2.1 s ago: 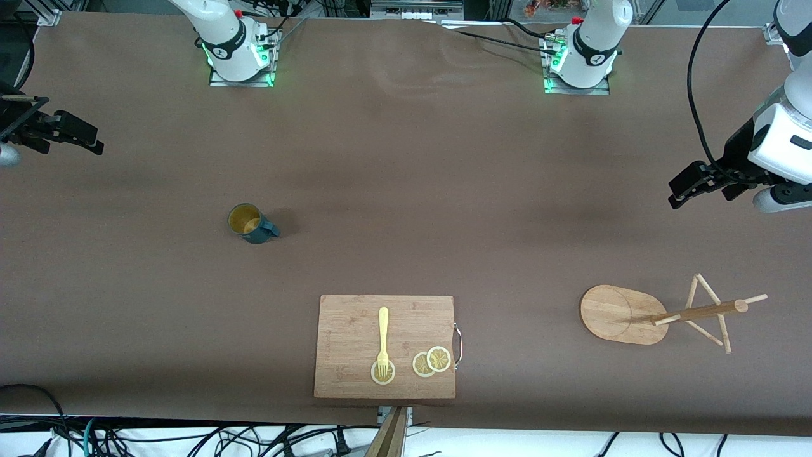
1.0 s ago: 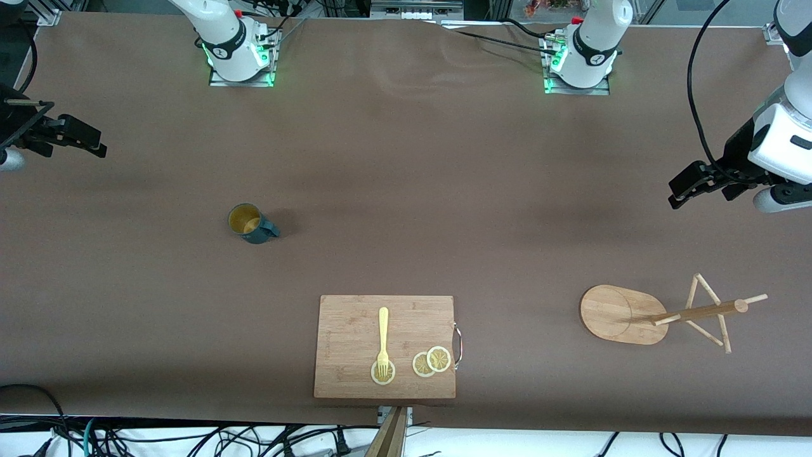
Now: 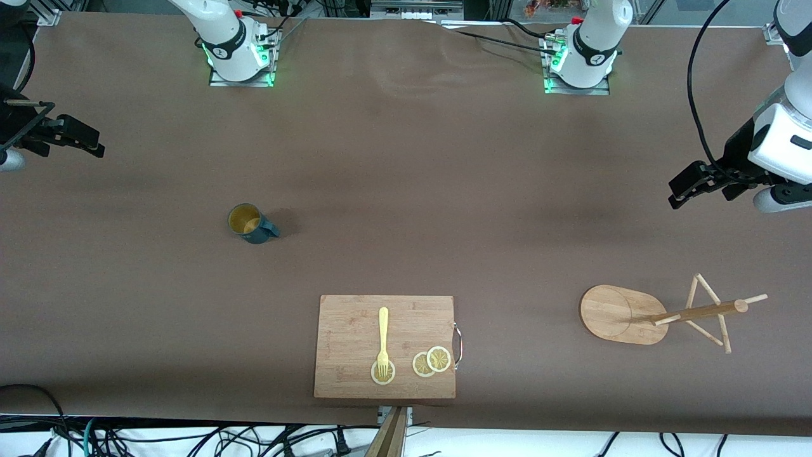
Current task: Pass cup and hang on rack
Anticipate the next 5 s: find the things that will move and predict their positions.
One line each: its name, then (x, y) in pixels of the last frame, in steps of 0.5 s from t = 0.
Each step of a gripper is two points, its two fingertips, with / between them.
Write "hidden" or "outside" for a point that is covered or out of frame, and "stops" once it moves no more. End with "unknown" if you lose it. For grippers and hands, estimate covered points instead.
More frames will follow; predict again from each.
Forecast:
teal cup with yellow inside: (252, 223) (252, 223) (252, 223) (252, 223) (252, 223) (261, 222) (279, 219) (298, 216) (363, 213) (424, 214) (442, 215)
robot's right gripper: (50, 152)/(100, 153) (66, 155)/(115, 159) (150, 201)/(191, 205) (198, 207)/(232, 213) (213, 214)/(245, 220) (229, 218)/(237, 219) (226, 219)/(228, 220) (243, 214)/(245, 215) (341, 211)/(343, 211) (411, 211)/(413, 211) (426, 209)/(428, 209)

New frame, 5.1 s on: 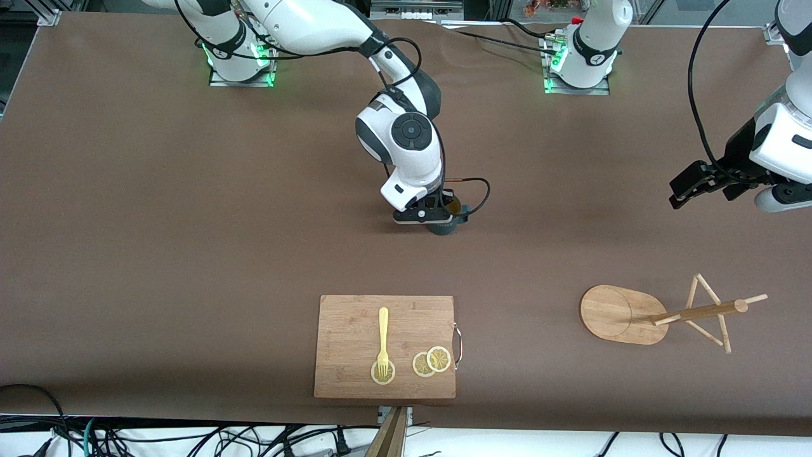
robot's left gripper: (674, 203)/(723, 195) (675, 203)/(723, 195) (675, 203)/(723, 195) (673, 204)/(721, 196) (648, 211)/(693, 204) (612, 219)/(656, 216) (580, 228)/(619, 230) (556, 212)/(585, 231) (530, 200)/(543, 231) (496, 190)/(502, 223) (474, 187)/(478, 220)
robot's right gripper: (427, 210)/(431, 210) (395, 204)/(427, 205) (235, 192)/(282, 199) (92, 176)/(144, 182) (67, 169)/(115, 171) (58, 161)/(105, 162) (61, 159)/(108, 158) (65, 153)/(111, 153) (66, 153)/(113, 153) (59, 154)/(107, 154) (34, 173)/(86, 174)

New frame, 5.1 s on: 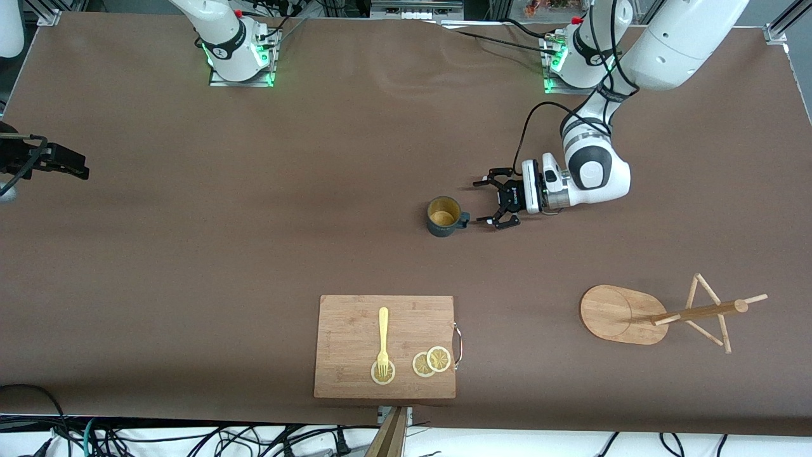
teal cup with yellow inside: (444, 216) (444, 216) (444, 216) (454, 225) (496, 233) (554, 233) (600, 221) (640, 210) (665, 221) (677, 239) (683, 257)
robot's left gripper: (473, 187)/(477, 220) (467, 201)/(470, 233) (461, 205)/(463, 235) (465, 224)/(466, 231) (493, 241)/(495, 248) (571, 237)/(574, 245) (617, 212)/(619, 219) (656, 204)/(655, 212) (682, 213)/(678, 219) (700, 227)/(694, 230) (713, 249)/(706, 250)

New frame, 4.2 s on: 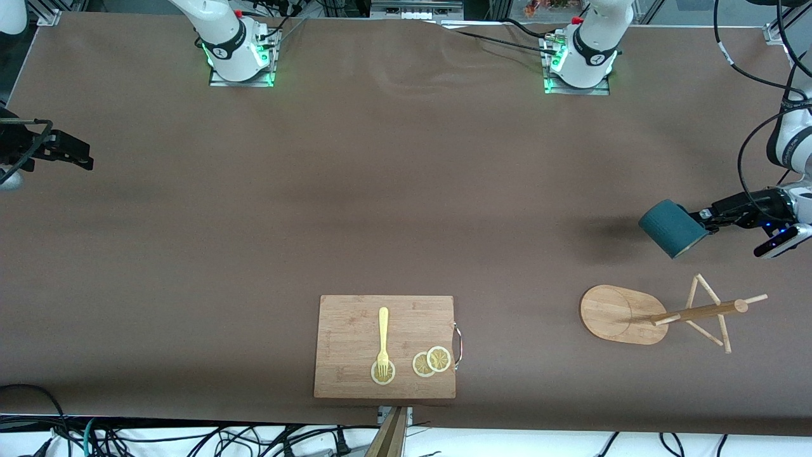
teal cup with yellow inside: (674, 228) (680, 246) (686, 264) (693, 277) (697, 282) (696, 284) stops
robot's left gripper: (687, 219)/(682, 224) (706, 236)/(700, 239) (709, 253)/(703, 253) (711, 264)/(704, 263) (712, 268)/(706, 267) (713, 270)/(706, 269) (731, 273)/(708, 269) (733, 258)/(709, 257) (759, 232)/(752, 237) outside (788, 144)/outside

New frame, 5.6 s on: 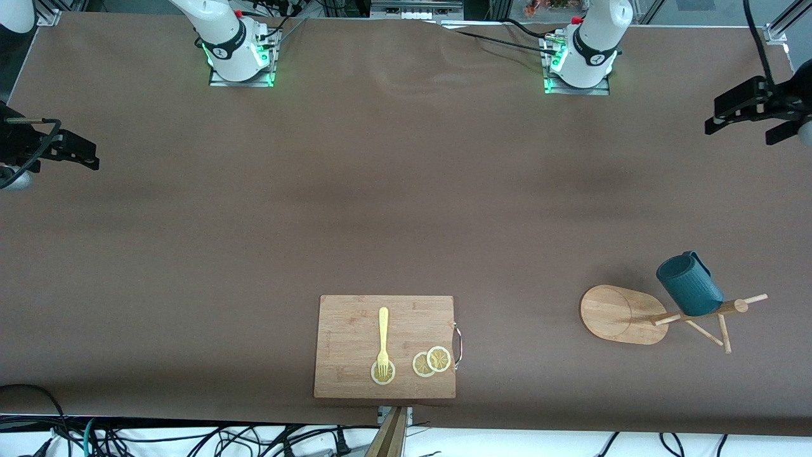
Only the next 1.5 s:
robot's left gripper: (708, 128)/(763, 138) (683, 140)/(736, 144) (685, 153)/(734, 153) (685, 150)/(735, 150)

